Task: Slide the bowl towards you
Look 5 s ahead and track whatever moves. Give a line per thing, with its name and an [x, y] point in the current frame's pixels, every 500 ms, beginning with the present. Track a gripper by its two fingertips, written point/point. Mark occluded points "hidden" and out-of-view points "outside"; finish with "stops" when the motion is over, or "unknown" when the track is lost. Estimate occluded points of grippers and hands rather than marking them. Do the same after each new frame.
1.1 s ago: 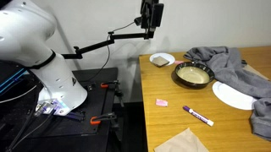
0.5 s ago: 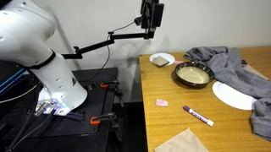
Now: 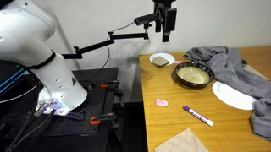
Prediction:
gripper: [166, 41]/[158, 32] [181, 56]/[177, 44] [194, 67]/[191, 53] [203, 76]/[199, 62] [202, 84]/[198, 69] [197, 87]/[193, 72] [196, 89]/[192, 75] [196, 86]/[194, 80] [196, 84]/[195, 83] [196, 86]/[196, 84] [198, 93]/[197, 91]

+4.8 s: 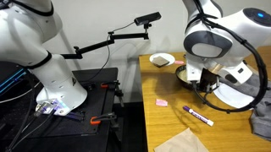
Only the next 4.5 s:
black and beige bowl: [195, 78] [196, 83] [190, 84] [184, 84] [176, 82] [172, 82] stops
gripper: [197, 90]/[197, 88] [197, 97]/[197, 95] [193, 98]/[193, 96] [183, 96]/[183, 94] [175, 94]/[175, 92] [169, 96]/[168, 91] [169, 97]/[165, 84] [179, 84]/[173, 69] [188, 64]/[179, 52] [189, 57]/[180, 45]

